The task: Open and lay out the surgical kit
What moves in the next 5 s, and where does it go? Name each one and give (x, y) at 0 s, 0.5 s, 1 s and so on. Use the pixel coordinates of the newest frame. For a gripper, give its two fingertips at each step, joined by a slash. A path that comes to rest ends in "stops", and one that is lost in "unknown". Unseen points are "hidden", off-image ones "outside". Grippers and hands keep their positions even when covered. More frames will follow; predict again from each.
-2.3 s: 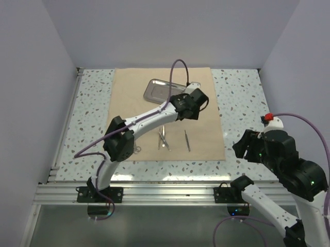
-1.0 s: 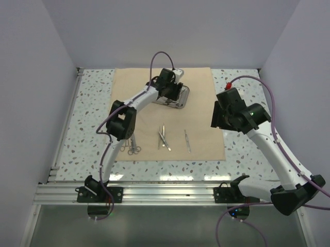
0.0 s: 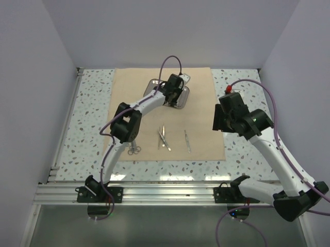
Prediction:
steel scalpel handle: hidden (170, 105) (168, 105) (166, 105) (164, 104) (173, 116) (183, 131) (190, 140) stops
robot's left gripper: (173, 99)/(174, 99) (163, 102)/(169, 105) (162, 104)/(167, 107) (163, 105)/(164, 105) (164, 105)/(164, 105) (165, 98)/(165, 98) (194, 138)/(194, 138) (190, 144)/(190, 144) (189, 138)/(196, 139) (167, 98)/(173, 99) (175, 102)/(181, 104)
robot's right gripper: (216, 125)/(228, 126) (215, 127)/(227, 128) (216, 129)/(228, 129) (216, 129)/(228, 129) (216, 129)/(229, 130) (218, 130)/(230, 131) (225, 138)/(237, 139) (236, 145)/(249, 146) (236, 145)/(248, 147) (231, 141)/(245, 143) (223, 132)/(236, 134)

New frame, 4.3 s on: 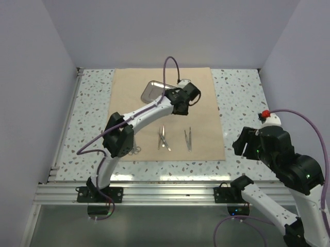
robot's left gripper: (176, 111)/(182, 112) (174, 99)/(179, 101) (176, 102)/(182, 105) (173, 103)/(175, 104) (174, 104)/(174, 104) (171, 106)/(171, 106) (164, 102)/(171, 104) (163, 106)/(170, 109) (166, 105)/(172, 107) (168, 106)/(170, 107) (170, 106)/(170, 106)
robot's right gripper: (233, 143)/(247, 145) (225, 134)/(239, 136) (222, 131)/(235, 132) (221, 129)/(234, 129) (221, 128)/(234, 128) (221, 128)/(235, 128) (222, 129)/(235, 129) (222, 130)/(236, 131) (221, 129)/(234, 130) stops

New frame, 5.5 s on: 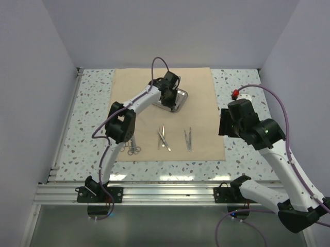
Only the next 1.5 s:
steel scalpel handle: (167, 106) (172, 105) hidden (194, 139)
robot's left gripper: (173, 108)/(173, 108) (178, 107)/(178, 107) (195, 137)/(195, 137) (189, 143)/(197, 142)
robot's right gripper: (221, 128)/(235, 129) (225, 131)/(239, 132) (236, 140)/(250, 140) (238, 140)/(254, 141)

